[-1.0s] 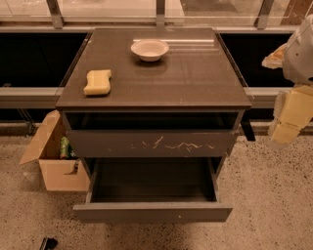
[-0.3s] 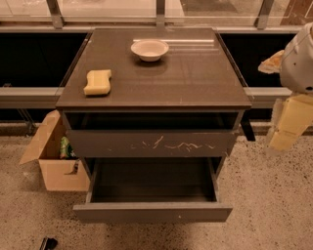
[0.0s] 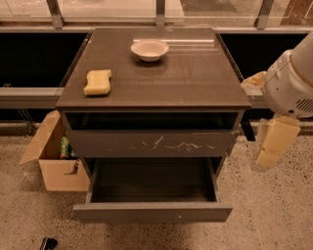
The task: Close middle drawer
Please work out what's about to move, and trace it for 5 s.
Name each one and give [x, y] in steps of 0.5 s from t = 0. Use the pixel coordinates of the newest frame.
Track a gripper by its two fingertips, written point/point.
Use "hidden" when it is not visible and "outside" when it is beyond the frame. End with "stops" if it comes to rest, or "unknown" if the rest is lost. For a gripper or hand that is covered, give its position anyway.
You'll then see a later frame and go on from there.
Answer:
robot gripper with yellow fingers: [242, 85]/[258, 169] [218, 121]/[237, 200] [210, 136]/[230, 213] [199, 159]/[216, 232] [187, 178]/[203, 247] [181, 200]/[189, 240] [180, 220]/[182, 230] [180, 223]/[182, 228] [181, 224]/[183, 228] [180, 220]/[181, 224] [179, 214]/[181, 223]

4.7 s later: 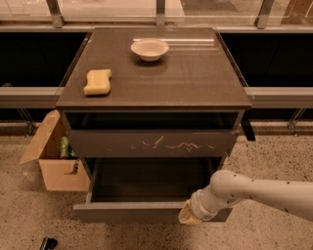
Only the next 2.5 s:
gray middle drawer: [153, 190] [153, 186] [153, 183] [153, 177] [153, 171] [153, 167]
robot gripper with yellow fingers: [179, 218]/[181, 222] [179, 211]/[182, 223] [179, 205]/[182, 225] [183, 194]/[188, 222] [187, 183]/[193, 220] [190, 176]/[196, 218]

